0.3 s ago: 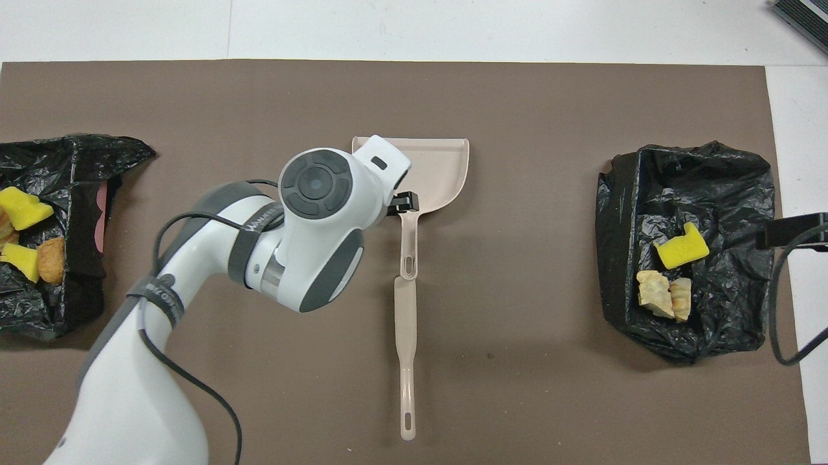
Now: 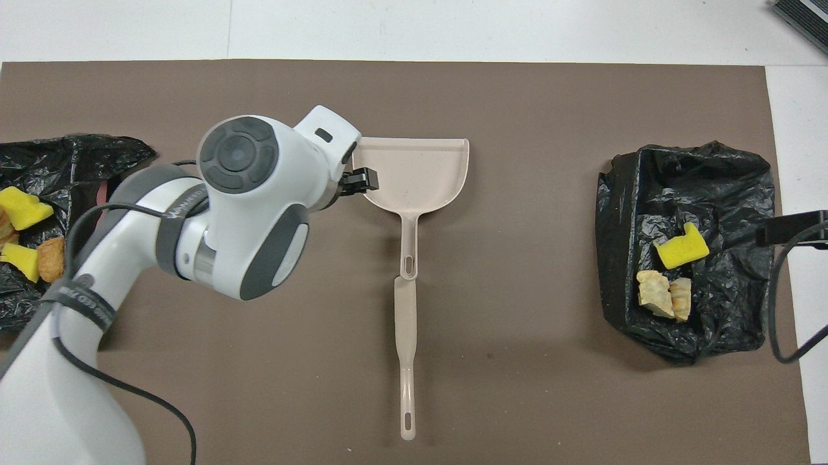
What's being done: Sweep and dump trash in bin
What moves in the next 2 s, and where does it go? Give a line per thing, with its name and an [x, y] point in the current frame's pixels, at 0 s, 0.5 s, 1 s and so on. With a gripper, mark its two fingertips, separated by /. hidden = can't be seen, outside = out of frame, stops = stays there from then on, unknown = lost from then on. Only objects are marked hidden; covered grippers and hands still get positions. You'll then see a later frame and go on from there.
robot's left gripper: [358, 184]/[306, 193] [230, 172]/[175, 177] [123, 191]/[63, 191] [93, 216]/[25, 212] [78, 234]/[6, 228]

